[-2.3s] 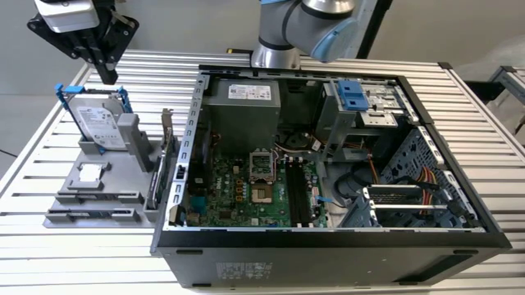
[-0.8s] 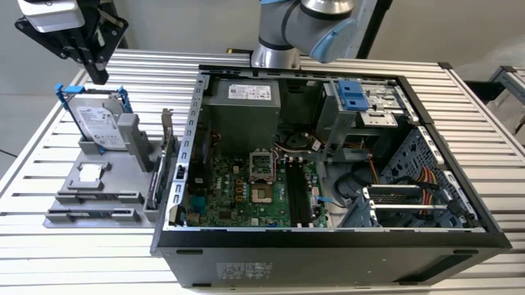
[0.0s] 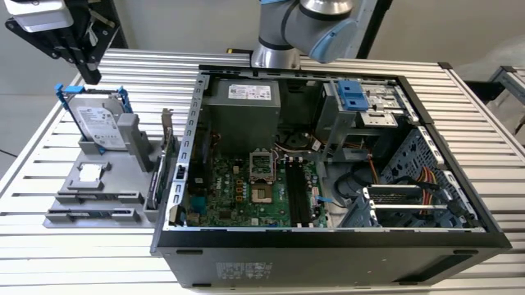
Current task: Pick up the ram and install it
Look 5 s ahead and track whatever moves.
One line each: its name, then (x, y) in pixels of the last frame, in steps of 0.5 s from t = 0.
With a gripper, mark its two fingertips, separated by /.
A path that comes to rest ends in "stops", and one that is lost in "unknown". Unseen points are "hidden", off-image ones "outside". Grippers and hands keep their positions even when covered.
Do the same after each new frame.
black robot gripper: (89, 84)/(97, 84) (86, 84)/(93, 84) (82, 84)/(89, 84) (80, 84)/(88, 84) (80, 84)/(87, 84) (80, 85)/(87, 85) (79, 86)/(87, 86) (79, 87)/(86, 87) stops

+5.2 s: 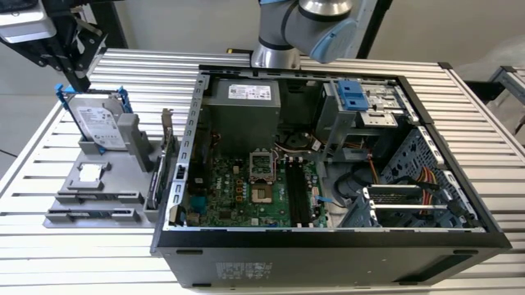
black robot gripper: (78, 91)/(85, 91) (78, 91)/(85, 91) (77, 93)/(84, 93) (76, 95)/(83, 95) (76, 96)/(83, 96) (75, 97)/(82, 97) (74, 99)/(82, 99) (74, 100)/(81, 100) stops

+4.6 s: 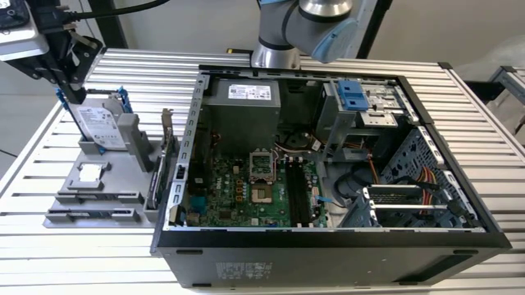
black robot gripper: (72, 103)/(80, 103) (72, 103)/(80, 103) (72, 105)/(79, 105) (71, 107)/(78, 107) (70, 108)/(77, 108) (69, 110)/(76, 110) (68, 111)/(76, 111) (68, 112)/(75, 112) (66, 115)/(74, 115) (64, 118)/(72, 118) (62, 122)/(70, 122)

